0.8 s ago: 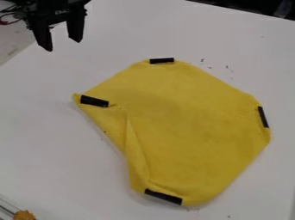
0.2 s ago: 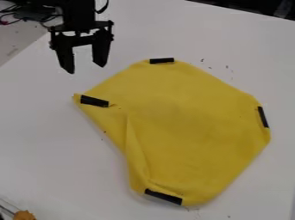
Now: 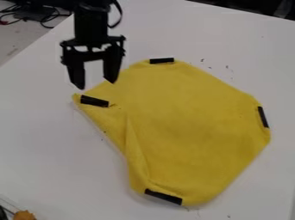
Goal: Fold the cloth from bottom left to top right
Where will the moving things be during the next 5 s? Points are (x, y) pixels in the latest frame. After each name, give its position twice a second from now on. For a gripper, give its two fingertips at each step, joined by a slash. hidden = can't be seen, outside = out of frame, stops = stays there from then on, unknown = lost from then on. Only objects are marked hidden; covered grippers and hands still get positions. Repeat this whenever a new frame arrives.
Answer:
yellow cloth: (178, 127) (178, 127) (178, 127) (178, 127) (179, 127) (185, 123) (195, 113) (200, 108) (204, 108) stops
black robot gripper: (82, 89)/(112, 83) (101, 114)/(134, 108) (111, 134)/(144, 128) (114, 141)/(134, 137) (118, 139)/(130, 135) (133, 116)/(142, 114) (165, 84)/(173, 81) (195, 76)/(203, 73) (214, 85)/(222, 82) (213, 81)/(232, 73) (201, 78)/(228, 68)

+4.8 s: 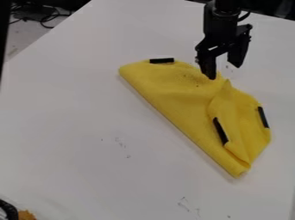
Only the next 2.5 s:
black robot gripper: (212, 79)/(238, 68) (184, 77)/(213, 68) (156, 74)/(188, 69) (113, 74)/(148, 72) (76, 80)/(112, 82) (66, 77)/(102, 79)

